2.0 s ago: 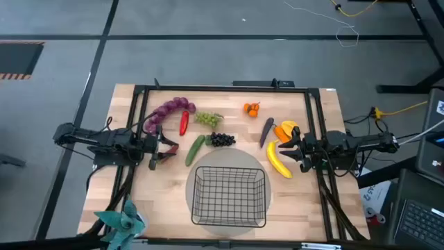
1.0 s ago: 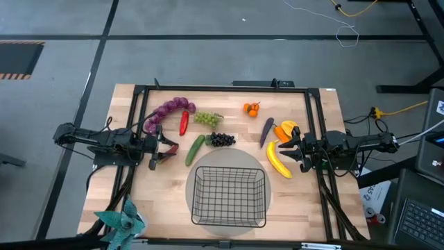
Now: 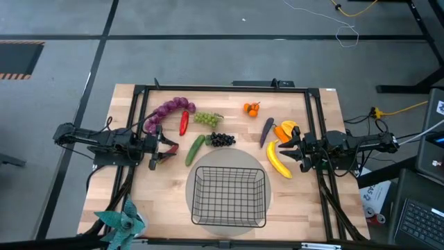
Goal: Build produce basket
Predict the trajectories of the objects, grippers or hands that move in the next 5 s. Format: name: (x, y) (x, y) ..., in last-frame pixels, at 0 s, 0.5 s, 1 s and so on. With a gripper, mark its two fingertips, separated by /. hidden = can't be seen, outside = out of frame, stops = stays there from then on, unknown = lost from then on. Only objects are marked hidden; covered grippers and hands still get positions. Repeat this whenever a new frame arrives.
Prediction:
robot's left gripper: (178, 145)/(177, 154) (178, 145)/(177, 154) (178, 145)/(177, 154) (178, 145)/(177, 154) (178, 145)/(177, 154) (178, 145)/(177, 154) (178, 145)/(177, 154) (177, 142)/(175, 149) (176, 134)/(175, 140) (178, 130)/(181, 135) (181, 127)/(186, 131)
robot's right gripper: (280, 151)/(279, 146) (282, 150)/(280, 146) (280, 151)/(278, 147) (281, 160)/(279, 156) (284, 163)/(281, 158) (279, 150)/(279, 147) (276, 147)/(276, 144) (277, 139)/(279, 136) (279, 139)/(279, 135) (287, 130)/(288, 126) (283, 128)/(285, 124)

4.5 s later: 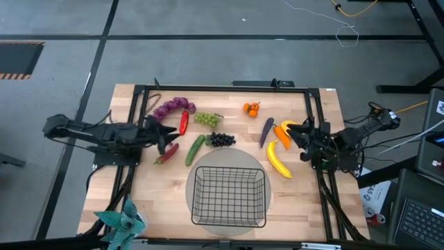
bright red chili pepper: (184, 123) (184, 123) (184, 123) (183, 123) (186, 129) (195, 142) (205, 158) (213, 173) (216, 185) stops
robot's left gripper: (178, 130)/(181, 135) (181, 127)/(186, 131) (177, 124)/(183, 128) (182, 123)/(190, 127) (184, 128)/(189, 131) (195, 124)/(196, 125) (205, 162)/(205, 163) (212, 166)/(208, 174) (204, 135)/(206, 143) (170, 146)/(174, 152) (166, 150)/(171, 156)

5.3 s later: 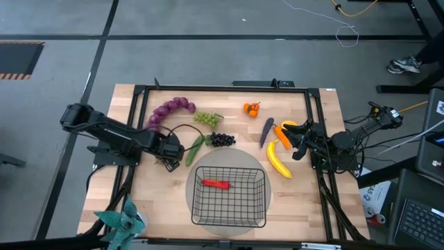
dark red pepper: (167, 154) (178, 145) (192, 145) (218, 176) (239, 202) stops
green cucumber: (194, 150) (194, 150) (194, 150) (194, 150) (194, 150) (194, 150) (194, 150) (195, 149) (196, 148) (202, 154) (216, 172)
robot's left gripper: (167, 152)/(171, 158) (169, 155)/(172, 158) (202, 143)/(203, 146) (222, 177)/(219, 186) (206, 139)/(209, 150) (186, 141)/(192, 148) (191, 147)/(197, 152) (191, 151)/(196, 157) (191, 151)/(195, 155) (202, 142)/(204, 144) (224, 153)/(224, 156)

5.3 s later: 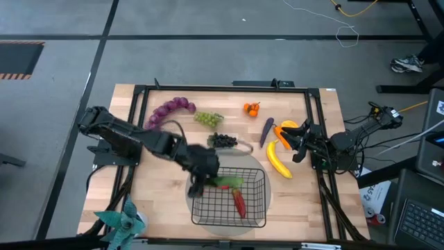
green cucumber: (225, 182) (222, 193) (216, 202) stops
yellow banana: (277, 160) (277, 160) (277, 160) (277, 160) (277, 160) (277, 160) (277, 160) (276, 160) (275, 156) (275, 150) (273, 148)
robot's left gripper: (219, 182)/(218, 186) (222, 180)/(220, 191) (216, 171)/(214, 182) (198, 154)/(199, 164) (187, 147)/(186, 157) (189, 144)/(189, 153) stops
robot's right gripper: (281, 133)/(282, 128) (281, 132)/(282, 128) (280, 134)/(281, 130) (280, 134)/(281, 130) (281, 134)/(282, 129) (281, 161)/(284, 158) (276, 168)/(280, 165) (274, 164)/(278, 162) (272, 159)/(276, 155) (273, 155)/(280, 150) (273, 155)/(277, 153)

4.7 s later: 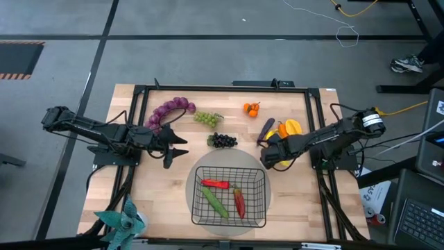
yellow banana: (275, 149) (273, 147) (248, 156) (226, 167) (229, 180) (236, 182) stops
robot's right gripper: (272, 156)/(279, 152) (272, 153)/(276, 151) (249, 142)/(252, 138) (239, 178)/(238, 171) (235, 178)/(235, 166) (259, 140)/(265, 129) (275, 118)/(285, 110) (258, 134)/(259, 124) (260, 131)/(258, 121) (258, 134)/(257, 124) (263, 130)/(263, 128)

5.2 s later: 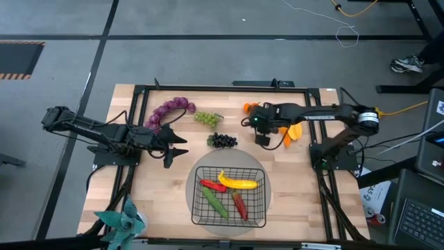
purple eggplant: hidden (235, 152) (241, 184) (243, 191) (238, 207) stops
cluster of small oranges: (252, 109) (252, 109) (252, 109) (252, 109) (252, 109) (252, 109) (252, 109) (251, 109) (249, 108) (249, 108) (241, 113)
robot's right gripper: (258, 128)/(259, 126) (229, 163)/(228, 159) (235, 190)/(231, 184) (237, 191)/(232, 181) (227, 162)/(229, 150) (268, 116)/(277, 108) (260, 109)/(267, 103) (254, 108)/(261, 105) (248, 107)/(255, 104) (252, 105)/(253, 105) (244, 111)/(244, 111)

